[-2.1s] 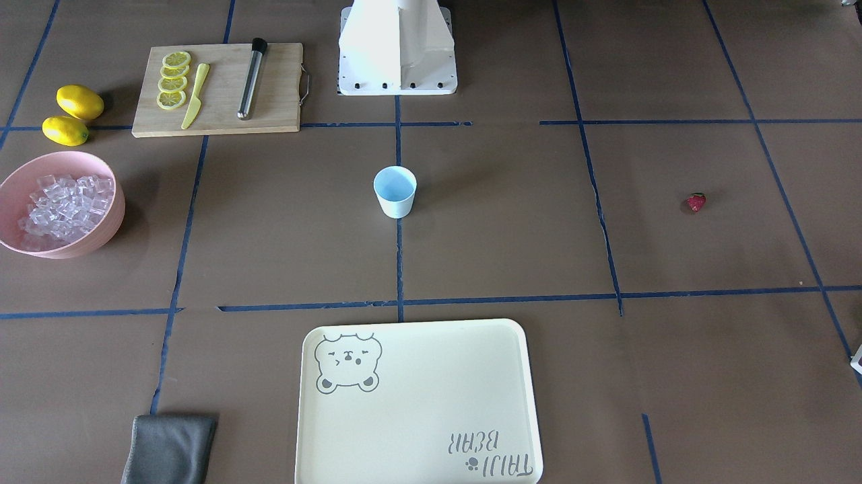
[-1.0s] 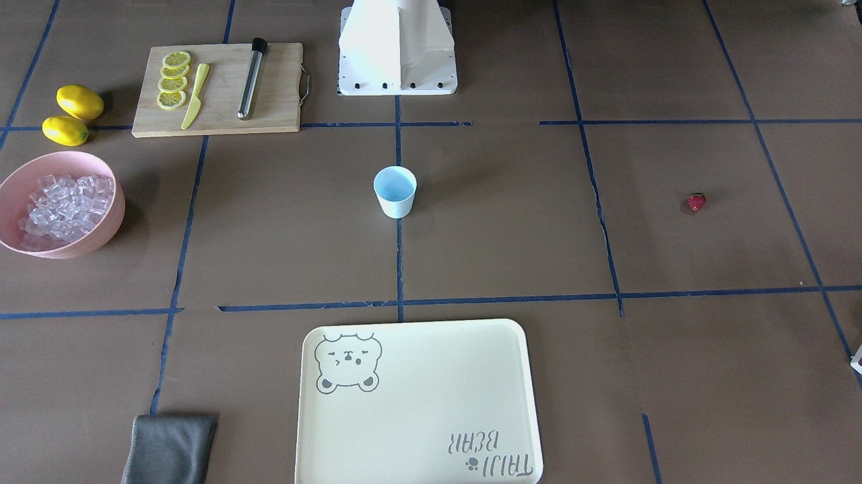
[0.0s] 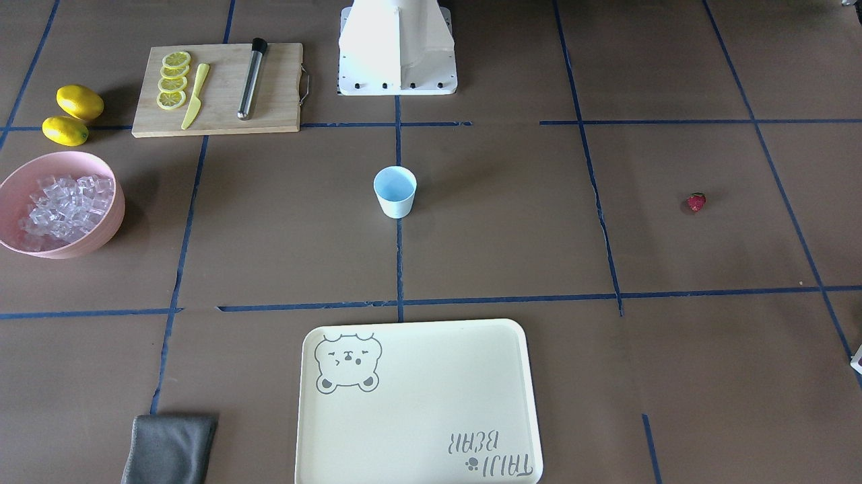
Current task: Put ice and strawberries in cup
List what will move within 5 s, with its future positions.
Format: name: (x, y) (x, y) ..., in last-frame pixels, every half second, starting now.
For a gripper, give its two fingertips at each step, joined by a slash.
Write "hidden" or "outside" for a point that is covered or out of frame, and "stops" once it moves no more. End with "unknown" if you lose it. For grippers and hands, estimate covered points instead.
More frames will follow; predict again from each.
clear ice cube: (52, 195) (52, 195) (52, 195) (52, 195) (52, 195) (52, 195) (49, 193) (35, 185) (13, 176) (81, 173) (182, 173)
robot's right gripper: outside (42, 176)/outside (63, 174)/(9, 195) (72, 177)/(19, 198) (76, 178)/(24, 199) (76, 182)/(31, 200) (64, 191)/(50, 197) (59, 187)/(44, 193) (19, 168)/(1, 174) (40, 172)/(22, 179) (165, 178)/(148, 184)

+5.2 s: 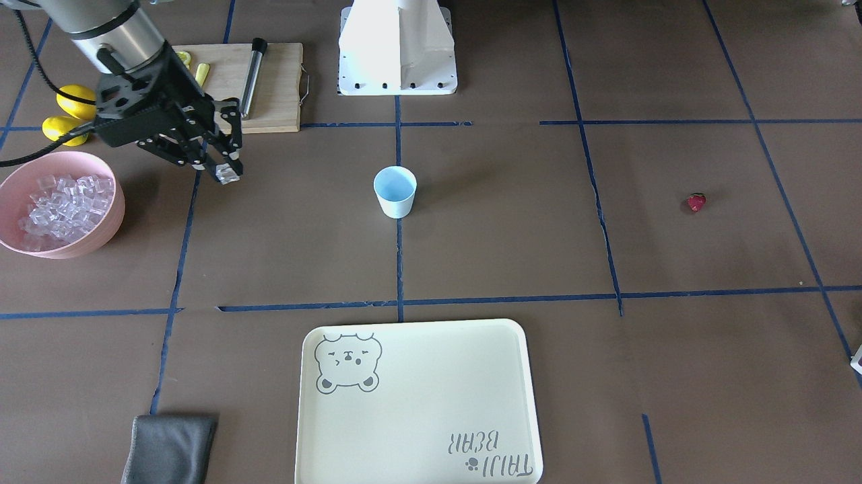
clear ice cube: (226, 173) (324, 150) (360, 159) (390, 172) (391, 172) (391, 172) hidden hidden hidden hidden hidden
robot's right gripper: (239, 173)/(222, 178) (336, 150)/(320, 154) (390, 165)/(375, 167) (399, 175)/(384, 177) (400, 176)/(385, 178) (400, 175)/(386, 177) (409, 172)/(376, 177) (417, 167)/(368, 175) (413, 163)/(363, 171) (340, 151)/(284, 163) (235, 149)/(175, 168)

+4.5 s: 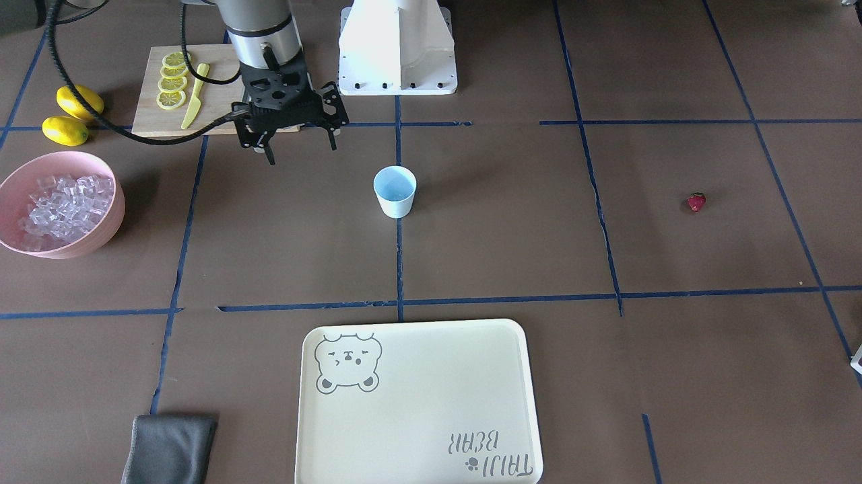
robot's right gripper: (332, 149)/(276, 163) (229, 150)/(169, 169) (162, 164)/(104, 186) (103, 174)/(44, 195) (79, 179)/(20, 197) (81, 198)/(24, 215) (78, 199)/(25, 200) (63, 194)/(26, 180) (80, 204)/(46, 187) (84, 210)/(50, 193) (87, 212)/(54, 196)

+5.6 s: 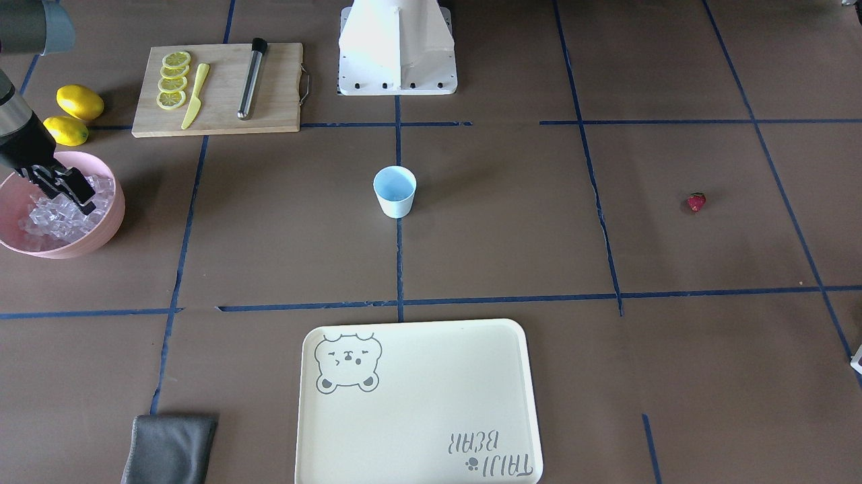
clear ice cube: (79, 208) (79, 208) (79, 208) (78, 207) (74, 203) (73, 196) (73, 189) (96, 184) (175, 177) (286, 167) (364, 170)
robot's right gripper: (90, 211)/(57, 197) (90, 211)/(58, 197) (82, 210)/(68, 203) (78, 208)/(69, 204) (73, 203)/(64, 199) (70, 190)/(59, 188) (77, 184)/(62, 186) (103, 178)/(89, 183) (164, 176)/(150, 181) (297, 160)/(283, 163) (382, 167)/(370, 169)

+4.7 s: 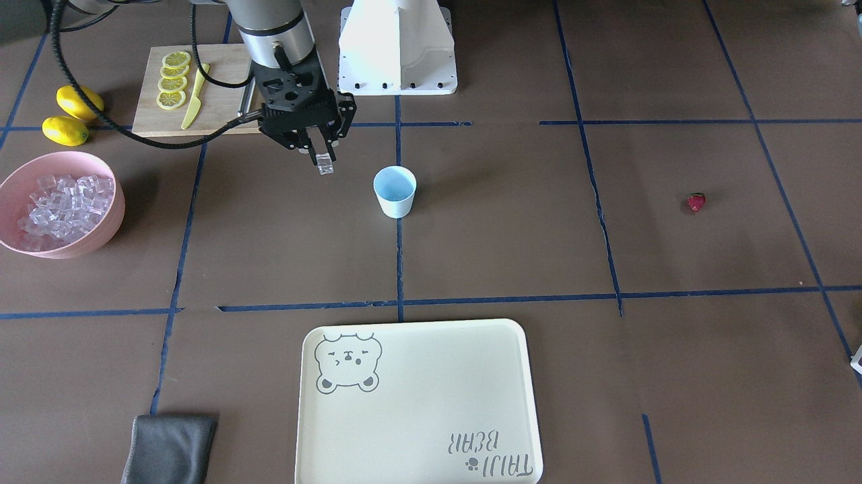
clear ice cube: (325, 164) (385, 174) hidden hidden hidden hidden hidden hidden hidden hidden hidden
robot's right gripper: (331, 159)/(317, 163) (395, 171)/(383, 173) (403, 173)/(391, 174) (400, 173)/(388, 175) (413, 170)/(374, 175) (413, 167)/(361, 175) (327, 170)/(270, 185) (203, 177)/(140, 199) (122, 182)/(58, 206) (85, 187)/(23, 210) (66, 191)/(5, 212)

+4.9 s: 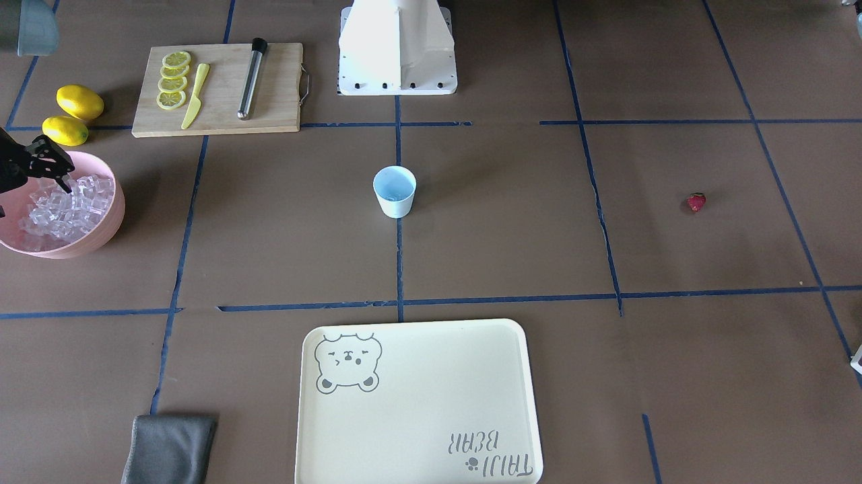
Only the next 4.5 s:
robot's right gripper: (67, 190)/(6, 212) (60, 197)/outside (57, 201)/outside (63, 202)/(4, 219) (71, 199)/(14, 218) (69, 199)/(13, 219) (63, 206)/(9, 224) stops

